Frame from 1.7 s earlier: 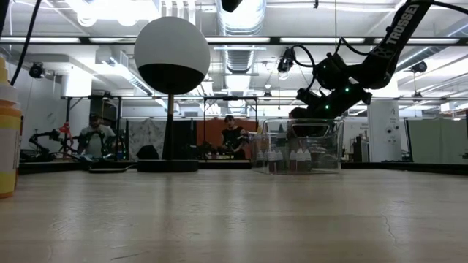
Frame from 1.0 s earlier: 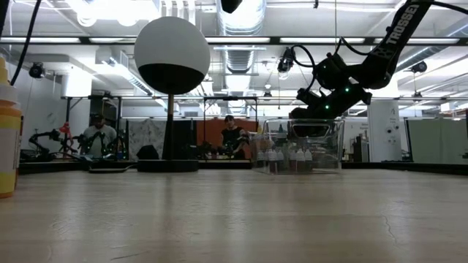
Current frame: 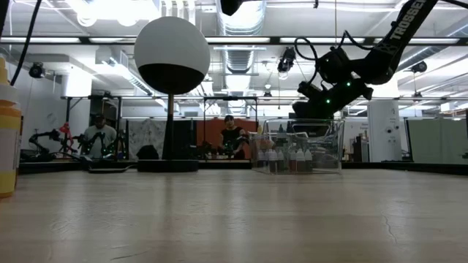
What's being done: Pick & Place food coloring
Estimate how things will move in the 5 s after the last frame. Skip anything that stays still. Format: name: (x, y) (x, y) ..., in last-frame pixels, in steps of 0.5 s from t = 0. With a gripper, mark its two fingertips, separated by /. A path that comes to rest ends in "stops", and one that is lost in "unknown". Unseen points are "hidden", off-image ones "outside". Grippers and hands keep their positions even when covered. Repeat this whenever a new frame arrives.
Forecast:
robot's left gripper: outside outside outside outside outside outside (33, 14)/outside outside outside outside outside
robot's right gripper: (287, 132)/(292, 131) (282, 96)/(287, 97) (277, 41)/(279, 48) outside/(276, 11) outside outside/(278, 1) outside/(279, 10) outside/(280, 14) stops

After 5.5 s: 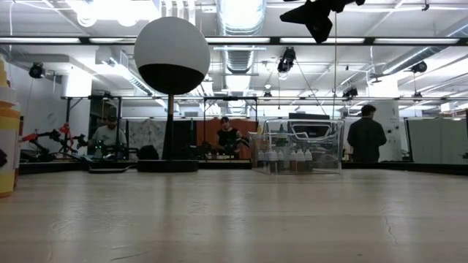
yellow food coloring bottle: (3, 133) (4, 133) (9, 110) (64, 22) (134, 3) (194, 3) (213, 4) (222, 1) stops
robot's left gripper: (12, 150)/(25, 143) (27, 148)/(38, 141) (43, 120)/(48, 114) (99, 31)/(103, 23) outside outside outside outside outside outside outside
robot's right gripper: (282, 2)/(281, 18) (281, 3)/(280, 19) (280, 7)/(280, 20) outside/(277, 6) outside outside outside outside outside outside outside

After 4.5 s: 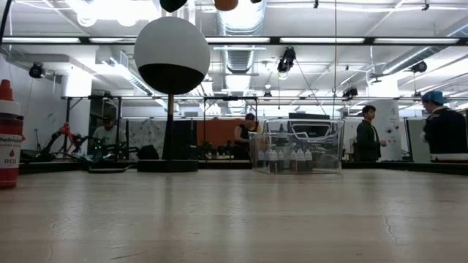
yellow food coloring bottle: (226, 2) (224, 3) (242, 4) (267, 11) (275, 53) (284, 92) (284, 108) (281, 120) (279, 130) (277, 134) (277, 136)
robot's left gripper: outside outside outside outside (212, 1)/outside (212, 3)/outside (210, 4)/outside stops
robot's right gripper: outside outside outside outside (267, 40)/(268, 44) (273, 79)/(274, 82) (284, 94)/(282, 97) (273, 105)/(270, 108) (273, 114)/(269, 117) (272, 120)/(267, 123) (273, 121)/(265, 125)

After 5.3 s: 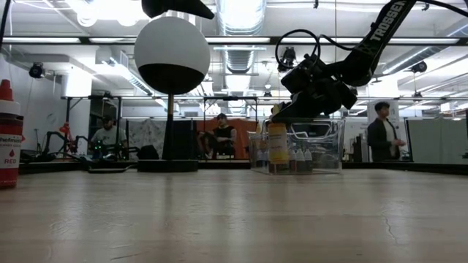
yellow food coloring bottle: (277, 137) (277, 137) (278, 137) (281, 140) (281, 143) stops
robot's left gripper: (208, 11)/outside (208, 12)/outside (208, 13)/outside (208, 13)/outside (208, 13)/outside (208, 10)/outside (177, 21)/(183, 3) (119, 39)/(110, 23) (75, 43)/(62, 22) (41, 75)/(31, 55) (5, 106)/(9, 89)
robot's right gripper: (272, 122)/(266, 125) (273, 122)/(265, 126) (271, 122)/(266, 125) (272, 125)/(268, 127) (274, 128)/(268, 131) (276, 107)/(269, 112) (279, 31)/(271, 42) outside/(268, 8) outside/(251, 8) outside/(235, 10) outside/(236, 11)

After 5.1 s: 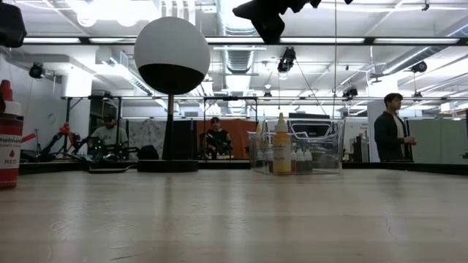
red food coloring bottle: (6, 137) (7, 137) (12, 137) (17, 137) (20, 135) (30, 107) (45, 70) hidden hidden (214, 0) hidden
robot's left gripper: (2, 112)/(10, 96) outside/(12, 129) (13, 153)/(38, 144) (17, 156)/(41, 147) (39, 147)/(56, 138) (52, 116)/(61, 109) (98, 39)/(103, 28) outside outside outside outside
robot's right gripper: outside/(236, 11) outside/(237, 13) outside/(239, 15) outside/(239, 15) outside/(238, 17) outside/(237, 16) outside outside outside outside outside

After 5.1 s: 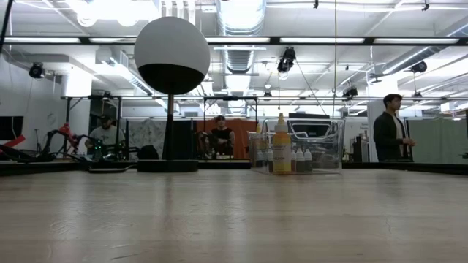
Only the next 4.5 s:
red food coloring bottle: hidden (224, 0) (221, 1) (244, 3) (269, 14) (294, 45) (304, 87) (306, 116) (307, 123) (305, 134)
robot's left gripper: outside outside outside outside outside (175, 8)/outside (156, 28)/(168, 14) (155, 34)/(167, 20) stops
robot's right gripper: outside outside outside outside outside (289, 26)/(292, 31) (299, 78)/(303, 81) (298, 104)/(303, 105) (299, 112)/(303, 113) (296, 126)/(301, 126)

